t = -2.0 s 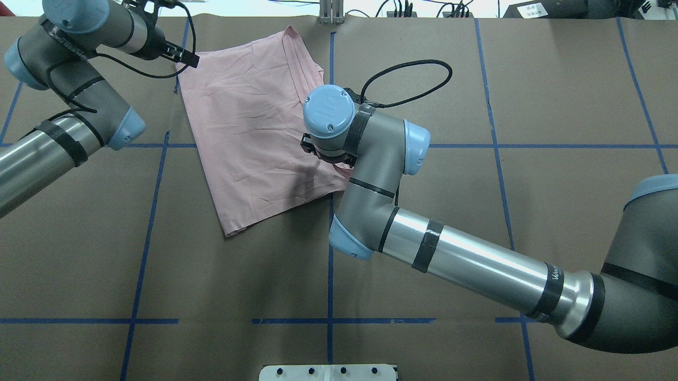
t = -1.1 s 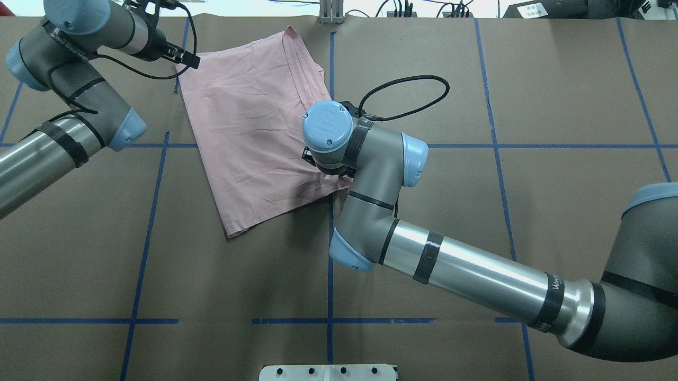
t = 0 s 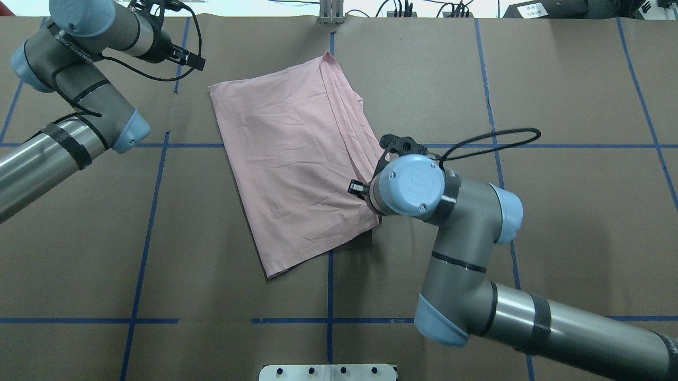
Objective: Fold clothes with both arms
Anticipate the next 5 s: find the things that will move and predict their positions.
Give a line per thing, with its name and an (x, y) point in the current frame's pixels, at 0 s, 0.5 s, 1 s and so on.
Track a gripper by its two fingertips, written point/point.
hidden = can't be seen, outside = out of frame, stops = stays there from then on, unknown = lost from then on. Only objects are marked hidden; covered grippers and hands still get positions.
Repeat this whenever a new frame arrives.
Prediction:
pink shirt: (299, 164) (310, 185) (321, 205) (324, 211) stops
robot's left gripper: (171, 54)/(203, 67) (182, 62)/(214, 73) (203, 124)/(239, 125) (223, 235)/(260, 223) (242, 292)/(264, 284) (242, 310)/(264, 302) (244, 320)/(266, 313) (246, 321)/(266, 315) (249, 320)/(264, 315) (251, 319)/(263, 315) (260, 315)/(260, 315)
robot's right gripper: (370, 199)/(372, 199) (375, 261)/(377, 262) (376, 275)/(378, 276) stops

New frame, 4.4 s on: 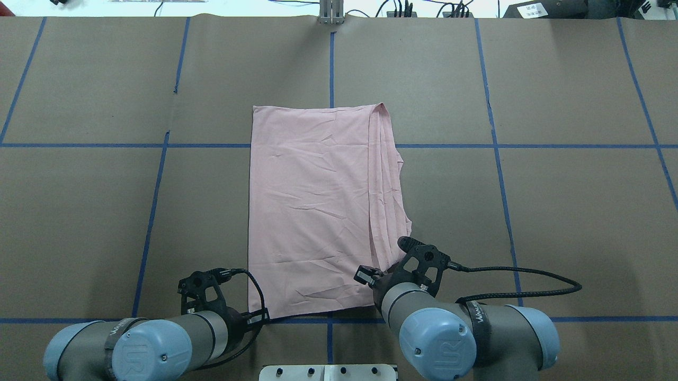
pink shirt: (324, 211) (324, 211) (332, 240) (337, 245) (340, 238) (342, 232) (343, 224) stops
robot's left gripper: (250, 319)/(263, 315) (258, 316)/(259, 316) (261, 324)/(262, 323) (258, 324)/(259, 324) (261, 249)/(262, 249) (265, 205)/(265, 205) (245, 140)/(268, 142) (227, 119)/(267, 124) (216, 115)/(256, 125) (130, 79)/(172, 101) outside
robot's right gripper: (375, 274)/(378, 275) (376, 274)/(378, 275) (389, 282)/(391, 283) (403, 303)/(405, 304) (389, 252)/(392, 253) (389, 207)/(391, 208) (378, 149)/(397, 155) (384, 123)/(422, 130) (406, 114)/(445, 118) (507, 104)/(547, 100) outside

